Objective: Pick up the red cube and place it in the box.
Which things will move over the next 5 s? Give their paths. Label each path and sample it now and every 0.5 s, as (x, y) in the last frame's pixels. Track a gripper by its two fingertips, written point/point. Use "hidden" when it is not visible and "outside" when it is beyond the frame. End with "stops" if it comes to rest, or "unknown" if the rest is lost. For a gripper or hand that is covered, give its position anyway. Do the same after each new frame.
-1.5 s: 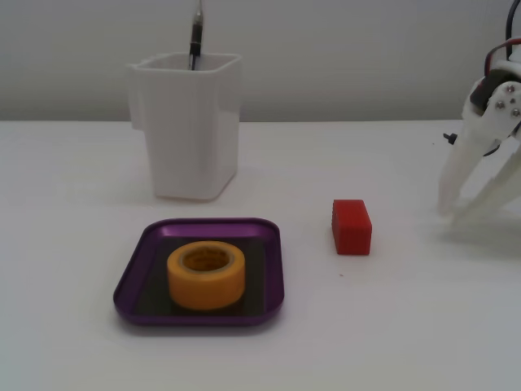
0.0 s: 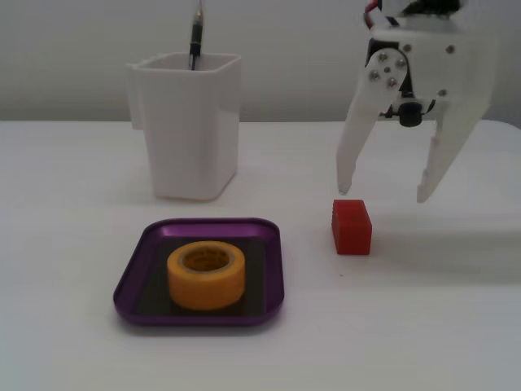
red cube: (352, 226) (358, 226) (364, 226) (357, 164) (310, 152) (261, 197) (233, 210) (217, 225) (237, 242) stops
purple tray: (204, 273) (204, 273) (204, 273) (204, 273) (204, 273) (197, 274) (187, 275) (182, 276) (192, 275) stops
orange tape roll: (206, 275) (206, 275) (206, 275) (206, 275) (206, 275) (199, 275) (188, 276) (182, 277) (190, 275) stops
gripper: (409, 201)/(361, 198) (361, 207)/(317, 199) (376, 248)/(341, 245) (356, 195)/(345, 193) (302, 142)/(292, 136) (245, 225)/(235, 222) (230, 240)/(219, 237) (233, 245)/(217, 240) (255, 199)/(217, 188) (346, 32)/outside (430, 168)/(392, 144)

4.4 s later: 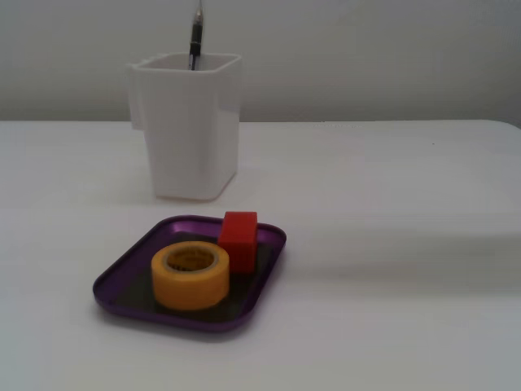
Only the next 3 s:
gripper: (325, 24)/outside (430, 151)/(390, 127) (429, 229)/(392, 201) (447, 249)/(436, 243) (449, 250)/(447, 249) stops

